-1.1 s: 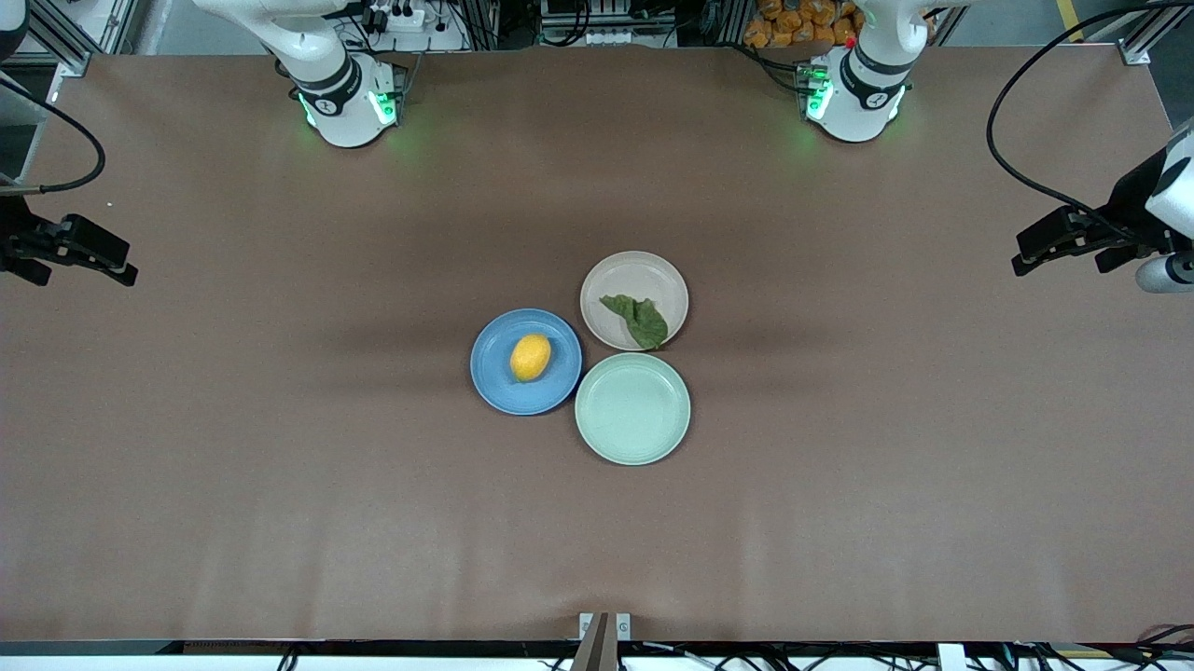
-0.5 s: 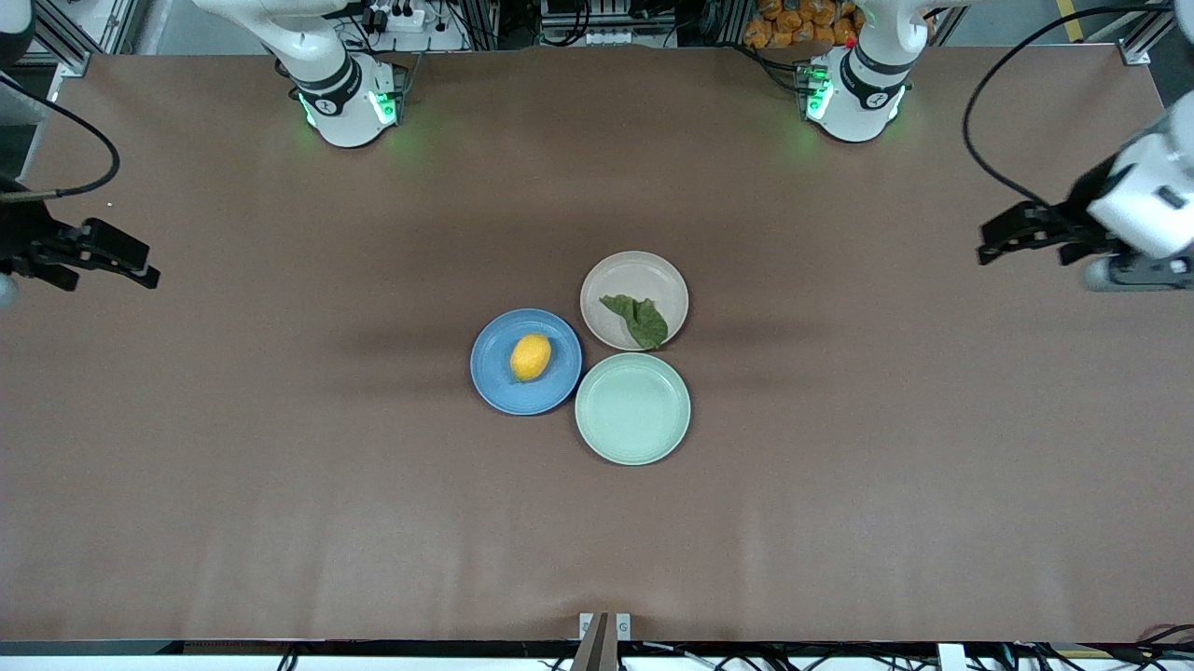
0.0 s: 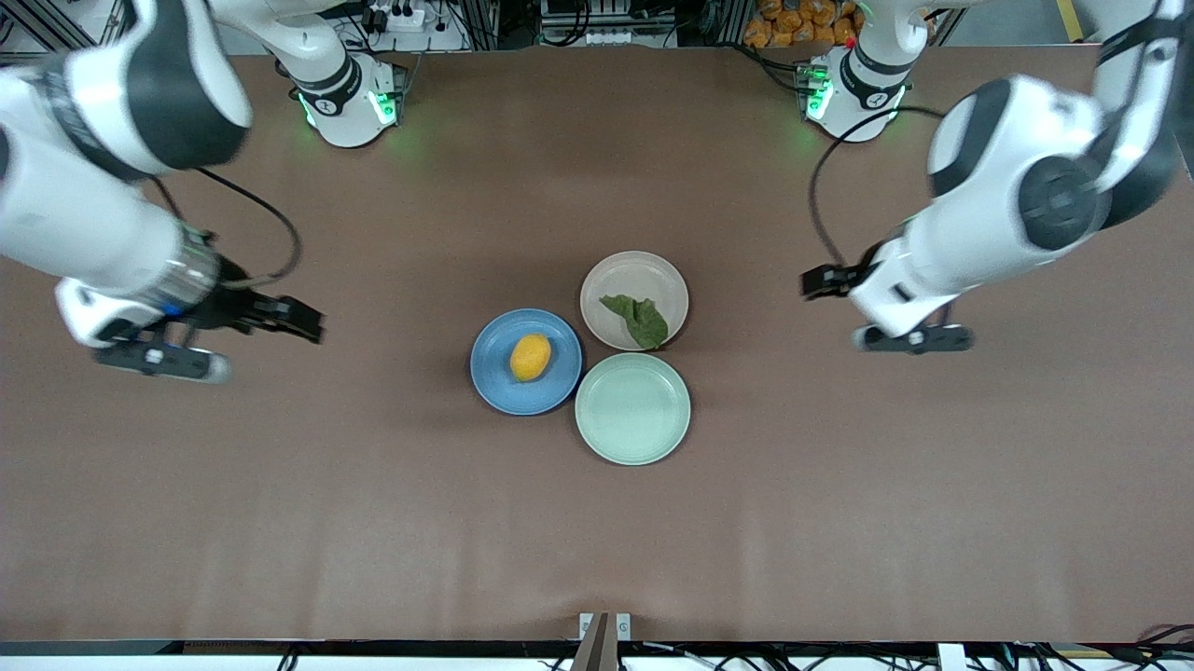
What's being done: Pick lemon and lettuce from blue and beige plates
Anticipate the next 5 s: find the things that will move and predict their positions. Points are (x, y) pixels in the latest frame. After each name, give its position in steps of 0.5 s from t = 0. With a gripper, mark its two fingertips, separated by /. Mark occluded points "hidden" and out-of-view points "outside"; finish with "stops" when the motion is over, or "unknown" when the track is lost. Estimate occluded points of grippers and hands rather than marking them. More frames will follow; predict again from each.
yellow lemon: (530, 358) (530, 358) (530, 358) (530, 358) (530, 358) (530, 358) (499, 368) (355, 369) (270, 361) (278, 353) (288, 350)
green lettuce leaf: (638, 321) (638, 321) (638, 321) (638, 321) (638, 321) (646, 338) (725, 365) (815, 394) (845, 405) stops
robot's left gripper: (806, 296)/(867, 296) (675, 304)/(729, 297) (620, 318)/(665, 301) (613, 321)/(653, 303) (630, 317)/(644, 310) (638, 331)/(640, 330) (718, 353)/(720, 352) (829, 386)/(831, 386) (849, 393)/(851, 392) (844, 411)/(880, 402) (887, 405)/(944, 391)
robot's right gripper: (259, 328)/(322, 337) (433, 333)/(488, 348) (497, 342)/(546, 356) (505, 342)/(551, 355) (508, 345)/(553, 358) (520, 351)/(550, 359) (491, 358)/(522, 366) (331, 366)/(367, 366) (239, 356)/(271, 349) (267, 349)/(297, 342) (274, 349)/(305, 342)

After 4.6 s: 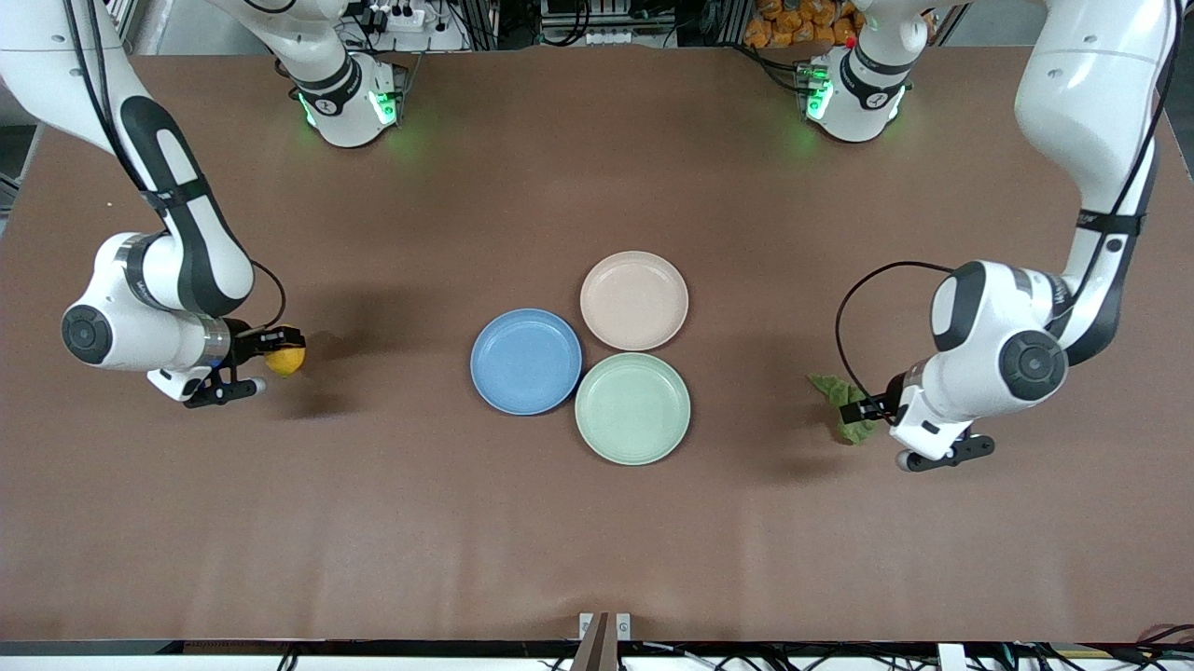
robot's left gripper: (851, 416)/(896, 405) (910, 388)/(972, 373) (958, 333)/(1030, 315) (994, 300)/(1071, 287) (1006, 290)/(1084, 280) (1014, 274)/(1092, 263) (1017, 262)/(1097, 254) stops
robot's right gripper: (270, 349)/(300, 342) (268, 350)/(307, 341) (207, 351)/(256, 339) (136, 329)/(196, 329) (95, 268)/(167, 276) stops

